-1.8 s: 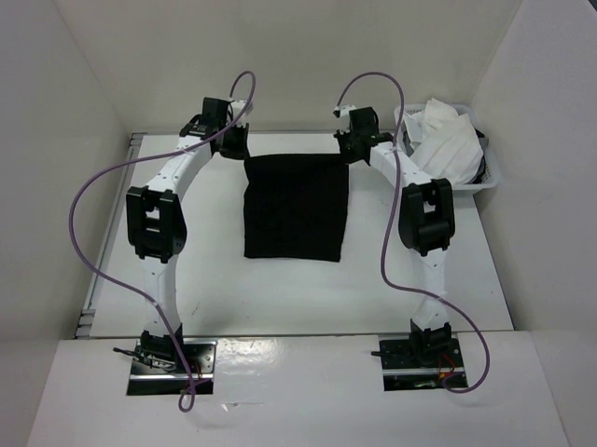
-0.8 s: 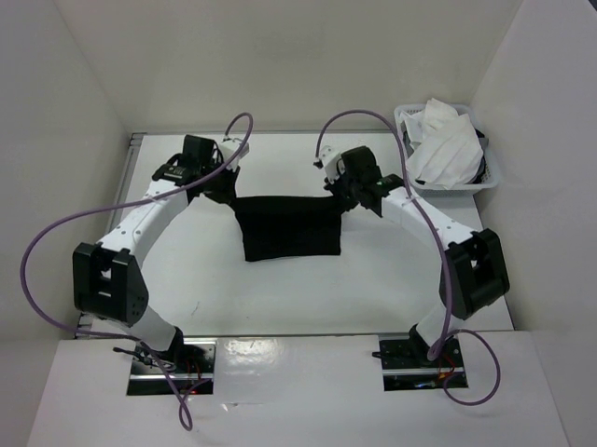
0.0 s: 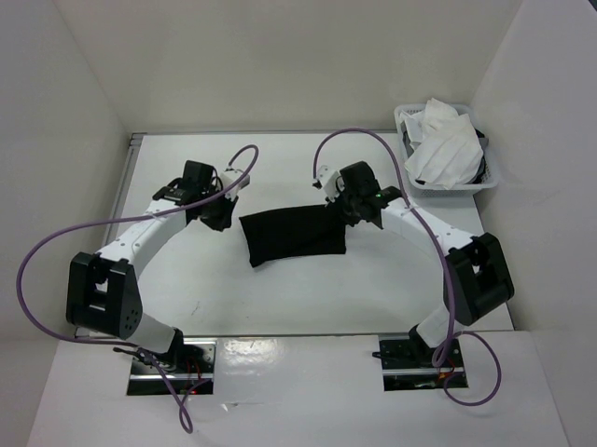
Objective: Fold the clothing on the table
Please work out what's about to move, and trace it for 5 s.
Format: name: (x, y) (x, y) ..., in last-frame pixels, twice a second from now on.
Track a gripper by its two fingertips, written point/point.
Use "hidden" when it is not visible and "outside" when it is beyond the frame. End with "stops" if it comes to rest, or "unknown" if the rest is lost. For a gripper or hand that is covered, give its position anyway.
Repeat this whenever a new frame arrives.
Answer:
robot's left gripper: (229, 224)/(230, 225) (225, 223)/(227, 224) (216, 217)/(219, 219) stops
robot's right gripper: (344, 214)/(344, 214) (340, 248)/(343, 241) (348, 272)/(354, 244) (332, 259)/(341, 232) (327, 263)/(335, 238) (326, 276)/(331, 250) (333, 295)/(335, 270) (319, 272)/(321, 244) (315, 276)/(318, 249) (312, 271)/(315, 244) (305, 259)/(310, 232)

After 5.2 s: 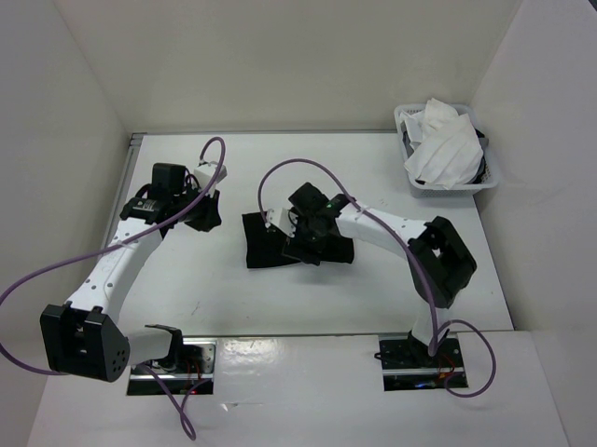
black garment: (297, 238) (297, 238) (297, 238) (300, 242) (300, 260) (300, 267) (300, 267) (300, 267) (291, 262) (284, 250) (290, 241)
robot's left gripper: (217, 220)/(220, 221) (217, 220)/(220, 221) (217, 220)/(220, 221) (218, 220)/(221, 221) (218, 220)/(221, 221) (216, 219)/(220, 221) (205, 216)/(221, 222) (194, 213)/(223, 223) (177, 210)/(208, 216) stops
robot's right gripper: (305, 262)/(310, 235) (307, 267)/(311, 240) (313, 278)/(316, 253) (315, 285)/(317, 260) (309, 310)/(306, 284) (303, 300)/(301, 272) (297, 277)/(302, 249) (301, 283)/(305, 256) (285, 280)/(293, 255) (272, 253)/(293, 238) (283, 227)/(308, 220)

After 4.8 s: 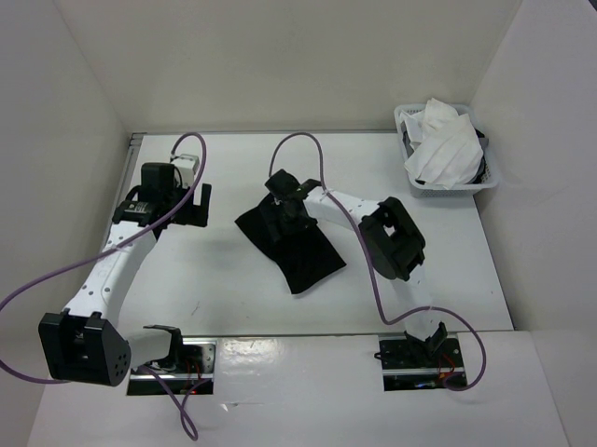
black garment: (290, 241) (290, 241) (290, 241) (291, 241) (297, 236) (306, 220) (302, 212) stops
robot's left gripper: (175, 210)/(206, 215) (176, 211)/(207, 216) (180, 210)/(210, 216) (182, 210)/(212, 216) (182, 210)/(212, 216) (184, 210)/(214, 217) (191, 213)/(219, 222) (227, 216)/(249, 225) (244, 198)/(260, 202) (247, 198)/(259, 199) (254, 210)/(254, 210)
robot's right gripper: (277, 240)/(302, 230) (289, 213)/(315, 206) (293, 248)/(311, 230) (300, 298)/(309, 276) (320, 287)/(330, 266) (342, 255)/(351, 229) (331, 222)/(343, 197) (336, 201)/(357, 177) (344, 219)/(367, 198) (344, 219)/(367, 199) (345, 219)/(370, 203)

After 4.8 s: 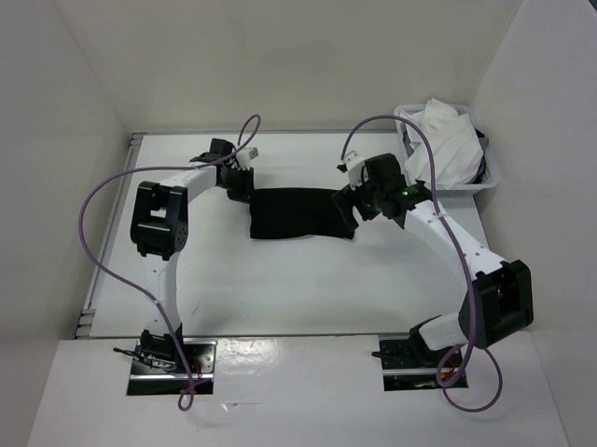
black garment: (302, 212) (293, 219) (283, 225) (279, 228) (280, 227) (287, 219) (286, 217) (277, 227) (275, 231) stops
robot's left gripper: (257, 204)/(257, 204) (237, 223)/(237, 223) (234, 227)/(234, 227) (234, 227)/(234, 227) (234, 227)/(234, 227) (248, 223)/(248, 223) (252, 226)/(252, 226) (253, 226)/(253, 226) (253, 226)/(253, 226) (253, 226)/(253, 226) (192, 201)/(210, 199)
robot's right gripper: (345, 218)/(369, 200) (346, 224)/(371, 214) (327, 229)/(347, 225) (316, 230)/(329, 229) (311, 239)/(311, 239) (336, 210)/(336, 210) (315, 201)/(315, 201) (288, 210)/(288, 210) (272, 238)/(272, 238) (257, 258)/(271, 230) (325, 202)/(351, 178)

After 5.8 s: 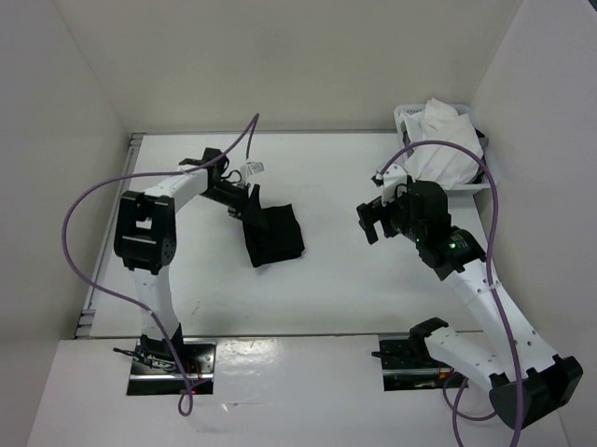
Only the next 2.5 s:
black garment: (272, 235) (260, 238) stops
robot's left gripper: (260, 225)/(268, 227) (244, 233)/(255, 234) (202, 185)/(225, 196) (133, 214)/(168, 211) stops
robot's right gripper: (360, 221)/(389, 203) (360, 223)/(388, 204) (372, 214)/(404, 199) (426, 204)/(464, 208) (442, 204)/(481, 211) (440, 204)/(479, 211)

